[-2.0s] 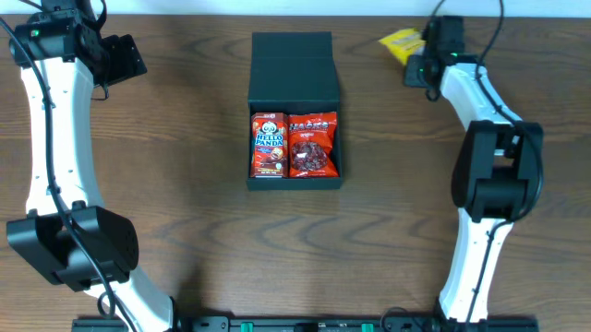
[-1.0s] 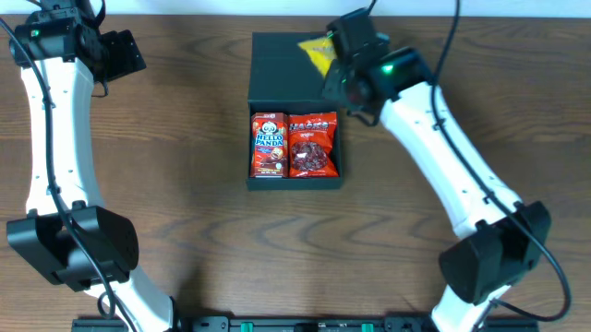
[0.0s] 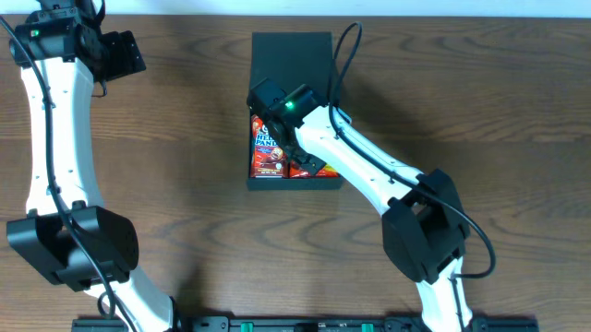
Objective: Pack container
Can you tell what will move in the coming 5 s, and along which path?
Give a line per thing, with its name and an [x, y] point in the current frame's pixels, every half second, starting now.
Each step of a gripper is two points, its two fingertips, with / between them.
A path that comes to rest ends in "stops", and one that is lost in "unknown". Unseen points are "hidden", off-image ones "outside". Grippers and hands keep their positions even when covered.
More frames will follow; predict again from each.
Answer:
robot's left gripper: [83, 74]/[131, 60] [83, 74]/[131, 60] [82, 73]/[131, 59] [82, 73]/[131, 59] [82, 73]/[131, 59] [84, 73]/[133, 59] [84, 73]/[133, 59] [87, 72]/[136, 59] [135, 58]/[171, 47] [218, 79]/[218, 79] [244, 90]/[245, 89]
robot's right gripper: [312, 157]/[313, 158] [295, 148]/[310, 165] [275, 139]/[314, 150] [293, 123]/[293, 123] [301, 169]/[301, 169] [298, 164]/[298, 164] [298, 156]/[298, 156] [294, 146]/[294, 146] [347, 68]/[347, 68] [358, 83]/[358, 83] [344, 98]/[344, 98]

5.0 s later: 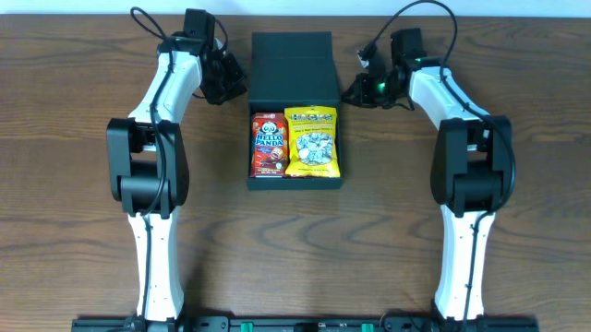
yellow Hacks candy bag: [312, 142] [312, 141] [311, 140] [309, 141] [304, 153] [302, 156] [302, 156] [302, 156] hidden hidden hidden
dark green box with hinged lid: [294, 113] [293, 113] [291, 103] [290, 96] [291, 99] [292, 100] [292, 100] [284, 139] [283, 158] [282, 162] [282, 162]
red Hello Panda carton: [269, 145] [269, 145] [268, 145] [267, 145] [260, 151] [259, 152] [259, 152] [259, 152] hidden hidden hidden
robot's left gripper: [244, 89]/[245, 89] [245, 91]/[245, 91] [243, 90]/[244, 88] [243, 74]/[245, 72] [255, 65]/[256, 64] [258, 63]/[259, 63] [261, 64]/[261, 64] [252, 66]/[252, 66] [236, 77]/[237, 77] [224, 88]/[225, 87] [243, 58]/[244, 58]
robot's right gripper: [344, 98]/[344, 98] [333, 85]/[333, 85] [326, 85]/[326, 85] [322, 83]/[322, 83] [319, 83]/[319, 83] [319, 81]/[319, 81] [314, 78]/[314, 78] [294, 75]/[294, 75] [303, 42]/[303, 42] [341, 67]/[341, 67] [376, 36]/[376, 36]

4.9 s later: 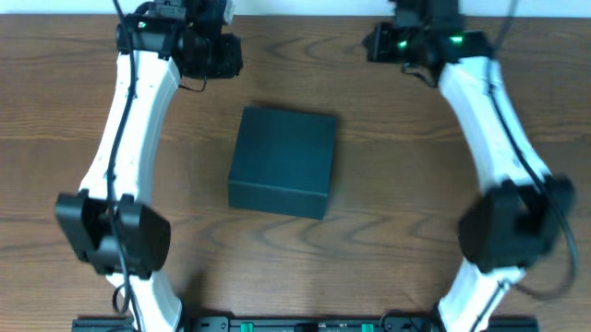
dark green box with hinged lid: [282, 162] [282, 162] [282, 162] [282, 162] [282, 162] [288, 156] [297, 149] stops
robot's left gripper: [240, 61]/[241, 61] [251, 78]/[251, 79] [250, 105]/[251, 105] [207, 119]/[208, 119] [222, 147]/[223, 147] [239, 142]/[240, 142] [251, 142]/[252, 142] [251, 139]/[252, 139] [246, 127]/[246, 127] [239, 93]/[239, 93] [276, 134]/[277, 135]
robot's right gripper: [368, 39]/[368, 39] [400, 44]/[400, 44] [371, 138]/[371, 138] [353, 151]/[353, 151] [336, 163]/[336, 163] [329, 153]/[329, 153] [340, 137]/[340, 137] [341, 138]/[341, 138] [354, 140]/[354, 140] [370, 155]/[370, 155] [369, 174]/[369, 174]

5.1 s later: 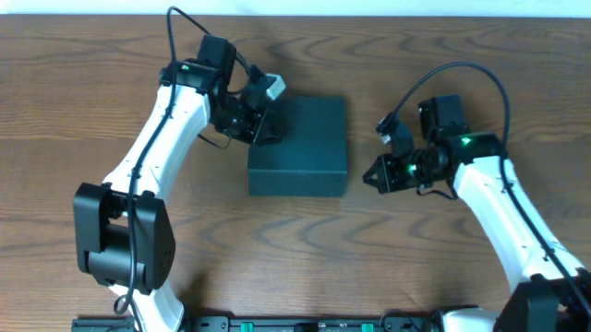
robot's left gripper: [281, 140]/[282, 140] [284, 155]/[285, 155] [286, 157]/[287, 157] [286, 157]/[287, 158] [287, 157]/[287, 157] [285, 117]/[285, 117] [218, 87]/[218, 86] [220, 110]/[221, 110] [220, 110]/[220, 110] [192, 75]/[193, 75] [151, 74]/[199, 67]
robot's right gripper: [364, 181]/[364, 181] [331, 204]/[331, 204] [324, 198]/[324, 198] [319, 189]/[319, 189] [314, 185]/[314, 185] [371, 129]/[371, 129] [375, 146]/[375, 146] [347, 156]/[347, 156] [351, 155]/[351, 155] [391, 133]/[391, 133] [391, 111]/[441, 109]

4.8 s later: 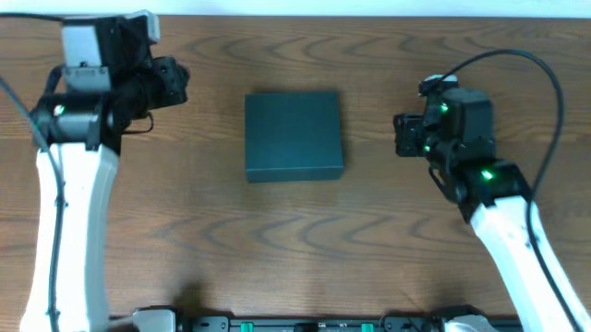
robot's left gripper: [173, 73]/[190, 70] [150, 75]/[199, 68] [150, 75]/[199, 68] [107, 117]/[170, 116] [57, 179]/[128, 166] [95, 197]/[148, 181] [113, 208]/[161, 194] stops
robot's right gripper: [394, 116]/[419, 116] [393, 110]/[444, 108] stops

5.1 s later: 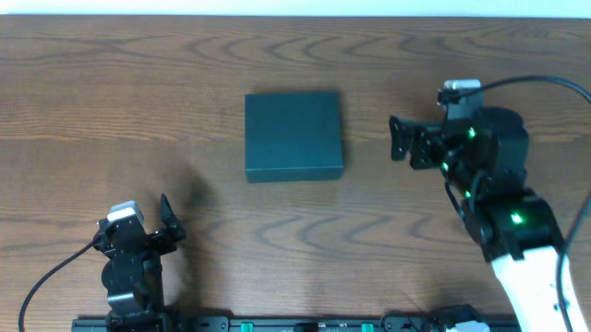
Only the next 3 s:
robot's right gripper: [392, 118]/[443, 115] [436, 155]/[498, 152] [417, 195]/[468, 195] [411, 201]/[457, 204] stops

